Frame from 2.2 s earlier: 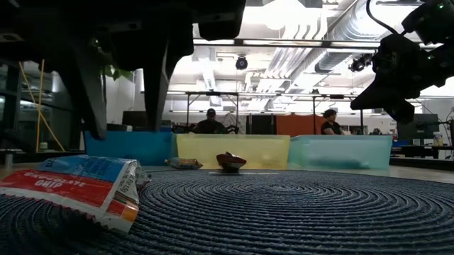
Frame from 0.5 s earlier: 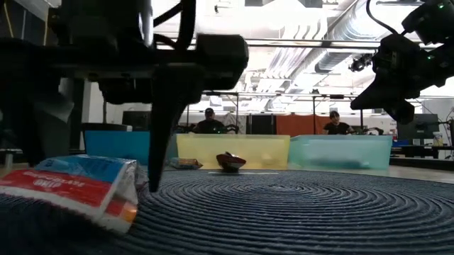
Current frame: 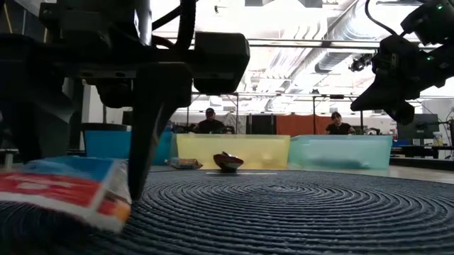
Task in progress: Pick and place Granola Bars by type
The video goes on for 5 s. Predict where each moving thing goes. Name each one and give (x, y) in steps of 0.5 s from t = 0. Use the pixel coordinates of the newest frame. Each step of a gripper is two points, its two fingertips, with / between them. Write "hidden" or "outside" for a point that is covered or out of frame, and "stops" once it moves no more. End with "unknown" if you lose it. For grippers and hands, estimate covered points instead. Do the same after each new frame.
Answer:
red and blue chocolate chip bar: (65, 191) (63, 183) (79, 167) (145, 75) (204, 16) (211, 13) (192, 32) (162, 76) (132, 119) hidden hidden
robot's left gripper: (51, 205)/(127, 200) (75, 192)/(117, 190) (90, 183)/(116, 182) (135, 100)/(154, 99) (214, 10)/(224, 6) (212, 22)/(219, 20) (194, 31)/(200, 30) (166, 72)/(171, 72) (137, 119)/(142, 119) (128, 141)/(135, 141) (146, 133)/(155, 132)

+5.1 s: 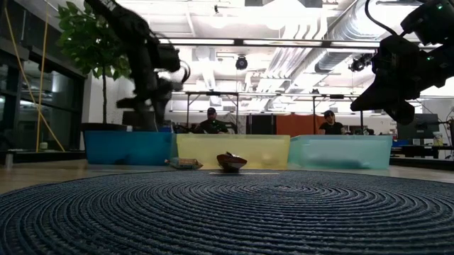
robot's left gripper: (153, 128)/(162, 126) (190, 104)/(201, 96) (178, 103)/(194, 97) (177, 144)/(195, 141) (182, 146)/(198, 143) (176, 147)/(200, 143) (164, 148)/(196, 144) (168, 163)/(199, 158) (162, 172)/(195, 169) (163, 173)/(191, 171) (165, 173)/(185, 172)

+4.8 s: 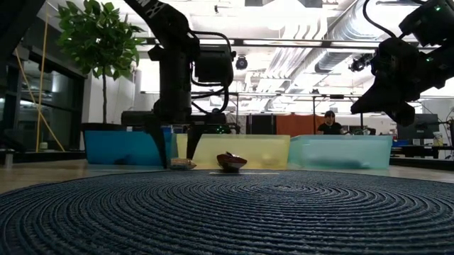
tan and blue granola bar: (181, 164) (178, 164) (178, 164) (179, 164) (181, 164) (185, 156) (190, 143) (195, 130) (216, 82) (242, 25) (246, 16)
robot's left gripper: (165, 173)/(186, 172) (166, 173)/(184, 172) (166, 173)/(184, 172) (172, 166)/(190, 166) (173, 161)/(191, 160) (174, 168)/(192, 167) (181, 167)/(187, 167) (193, 150)/(200, 149) (212, 88)/(218, 85) (255, 13)/(258, 6) (254, 14)/(257, 7)

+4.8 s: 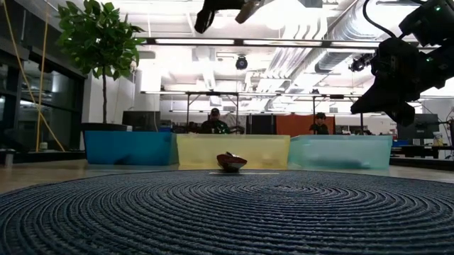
tan and blue granola bar: (249, 9) (242, 25) (232, 64) (222, 109) (220, 130) (221, 139) (221, 149) (220, 154) stops
robot's left gripper: (256, 7)/(259, 0) (252, 18)/(254, 13) (235, 61)/(238, 57) (219, 114)/(223, 113) (222, 138)/(227, 138) (220, 142)/(225, 141) (220, 149)/(231, 148) (219, 126)/(231, 123) (212, 96)/(228, 93) (219, 112)/(239, 108) (221, 134)/(242, 132)

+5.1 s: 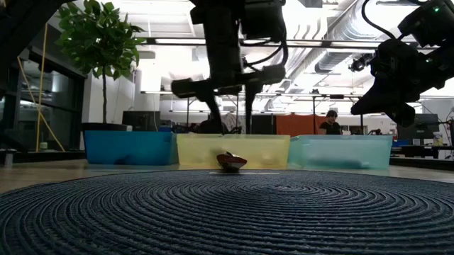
dark red granola bar: (231, 161) (231, 161) (231, 161) (231, 161) (231, 161) (231, 161) (228, 161) (226, 162) (225, 162) (226, 158) (249, 130)
robot's left gripper: (221, 135)/(244, 132) (232, 133)/(256, 128) (221, 134)/(245, 131) (221, 144)/(245, 142) (218, 154)/(242, 153) (219, 154)/(242, 153) (215, 162)/(239, 162) (218, 172)/(242, 171) (218, 173)/(240, 173) (219, 173)/(232, 173) (243, 144)/(255, 142)

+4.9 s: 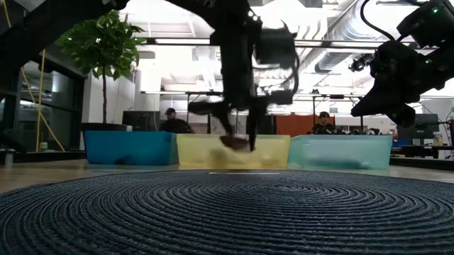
dark red granola bar: (236, 143) (299, 78) (318, 14) (267, 1) (196, 16) (159, 69) (146, 130) hidden hidden hidden hidden
robot's left gripper: (235, 152)/(248, 151) (303, 99)/(314, 89) outside outside (199, 14)/(205, 8) (155, 74)/(164, 74) (144, 129)/(152, 129) (140, 137)/(148, 139) (144, 143)/(153, 144) (150, 136)/(169, 135) (196, 35)/(206, 16)

